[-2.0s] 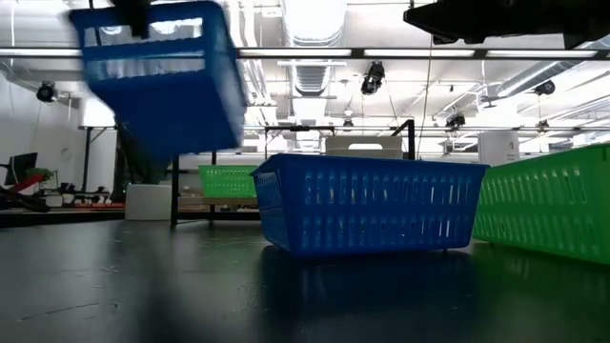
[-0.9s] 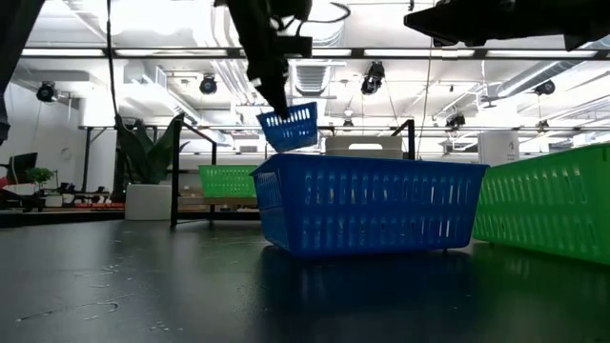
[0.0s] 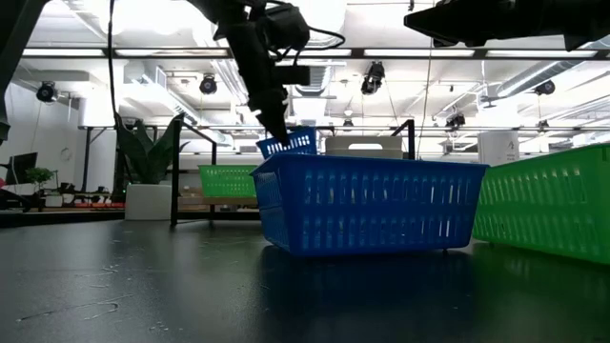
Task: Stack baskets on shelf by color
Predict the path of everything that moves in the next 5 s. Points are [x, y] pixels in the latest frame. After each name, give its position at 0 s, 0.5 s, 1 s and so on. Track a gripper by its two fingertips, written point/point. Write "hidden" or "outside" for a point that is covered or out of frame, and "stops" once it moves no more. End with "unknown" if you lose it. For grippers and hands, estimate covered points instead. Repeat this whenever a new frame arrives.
blue slotted plastic basket: [289, 148] [293, 168] hidden hidden hidden hidden hidden hidden hidden hidden hidden
blue slotted plastic basket: [368, 204] [368, 204] [368, 204] [368, 204] [368, 204] [368, 204] [368, 204] [368, 204] [368, 204] [368, 204] [310, 203]
left gripper: [285, 145]/[288, 142] [291, 152]/[295, 150] [295, 140]/[299, 137] [306, 146]/[309, 144] [315, 162]/[318, 160] [319, 156]/[322, 154] [315, 111]/[319, 108] [293, 102]/[296, 97] [271, 93]/[273, 87] [247, 184]/[288, 169] [265, 193]/[274, 187]
right gripper: [403, 25]/[405, 18] [403, 25]/[405, 18] [403, 26]/[405, 19] [403, 26]/[405, 19] [403, 26]/[405, 19] [403, 26]/[405, 20] [404, 28]/[405, 22] [404, 33]/[406, 27] [404, 38]/[406, 31] stops

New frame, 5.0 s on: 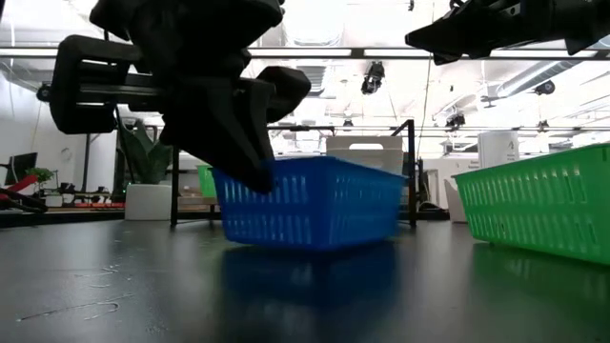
blue slotted plastic basket: [310, 203] [289, 110] [283, 104] [287, 145] [289, 148] [292, 151] [295, 159] [295, 159] [295, 159] [294, 165] [294, 173]
left gripper: [265, 193]/[274, 187] [270, 100]/[276, 95] [283, 93]/[286, 90] [289, 138]/[292, 135] [291, 141]/[295, 138] [294, 144]/[297, 141] [294, 139]/[299, 136] [296, 120]/[299, 117] [296, 130]/[300, 127] [302, 122]/[305, 119] [309, 110]/[312, 108]

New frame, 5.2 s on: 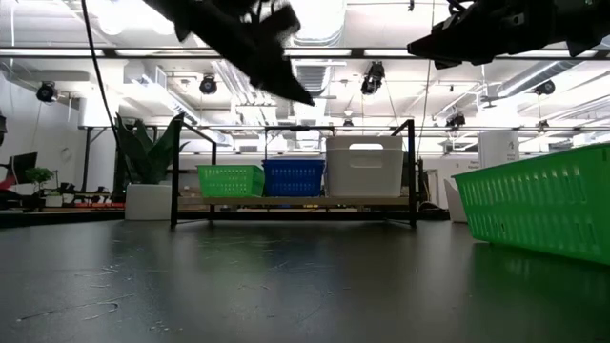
green slotted plastic basket: [551, 203] [551, 203] [551, 203] [551, 203] [551, 203] [551, 203] [551, 203] [551, 203] [473, 204] [396, 205] [363, 205]
left gripper: [312, 106]/[315, 103] [306, 44]/[311, 37] [299, 25]/[304, 15] [294, 41]/[299, 31] [284, 63]/[290, 54] [277, 81]/[282, 72] [277, 82]/[283, 73] [277, 82]/[283, 73] [271, 64]/[277, 56] [265, 47]/[270, 39] [294, 33]/[300, 23]
right gripper: [407, 51]/[409, 45] [411, 53]/[410, 46] [454, 64]/[442, 43] [502, 90]/[477, 69] [536, 123]/[500, 114] [561, 153]/[519, 154] [557, 172]/[514, 170] [495, 182]/[466, 184] [421, 175]/[403, 174] [348, 168]/[339, 165] [344, 140]/[339, 135]

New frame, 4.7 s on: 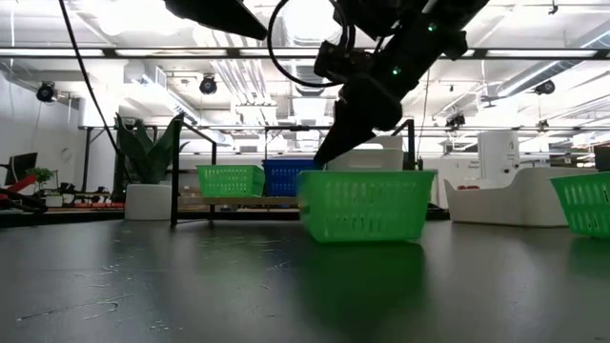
green slotted plastic basket: [365, 205] [361, 205] [360, 205] [360, 205] [351, 192] [304, 128] [260, 105] [239, 131] [234, 149] [232, 165] [231, 178]
left gripper: [262, 40]/[268, 32] [315, 29]/[322, 17] [378, 72]/[388, 61] [391, 153]/[410, 140] [372, 167]/[380, 161] [308, 101]/[314, 96] [256, 80]/[261, 76] [239, 111]/[243, 107] [236, 127]/[240, 123] [237, 135]/[242, 130] [239, 143]/[244, 137]
right gripper: [318, 166]/[314, 161] [360, 123]/[356, 118] [382, 90]/[377, 84] [386, 99]/[381, 94] [385, 105]/[381, 99] [387, 112]/[383, 106] [389, 117]/[386, 111] stops

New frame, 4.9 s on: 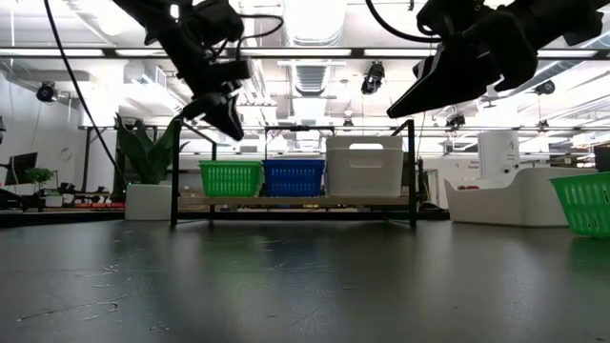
left gripper: [238, 141]/[243, 135] [242, 150]/[246, 145] [246, 158]/[250, 155] [245, 151]/[248, 148] [258, 103]/[262, 99] [225, 61]/[231, 55] outside outside outside outside outside

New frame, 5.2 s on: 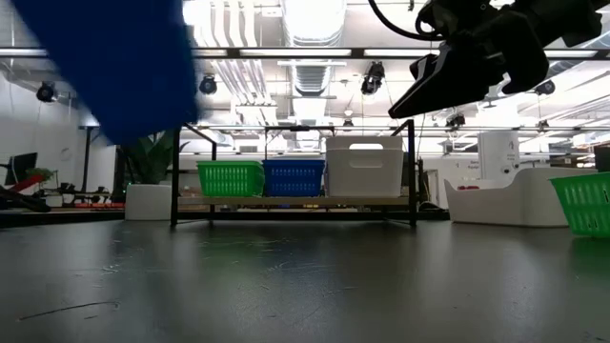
blue slotted plastic basket: [114, 46] [259, 51] [270, 96] [270, 112] [286, 110] [289, 129] [288, 135] [291, 138] [293, 172] stops
left gripper: outside [254, 32]/[259, 28] [272, 92]/[276, 88] [270, 109]/[274, 106] [287, 109]/[291, 105] [292, 125]/[295, 121] [291, 132]/[295, 129] [292, 134]/[296, 130] [295, 125]/[301, 121] [305, 89]/[311, 84] [325, 64]/[332, 54]
right gripper: [393, 118]/[389, 112] [394, 121]/[390, 115] [397, 124]/[392, 118] [401, 129]/[394, 123] [402, 131]/[395, 125] [405, 134]/[397, 129] [405, 134]/[397, 130] [405, 134]/[397, 130] [405, 135]/[398, 130] [408, 139]/[400, 133] [410, 142]/[402, 135]

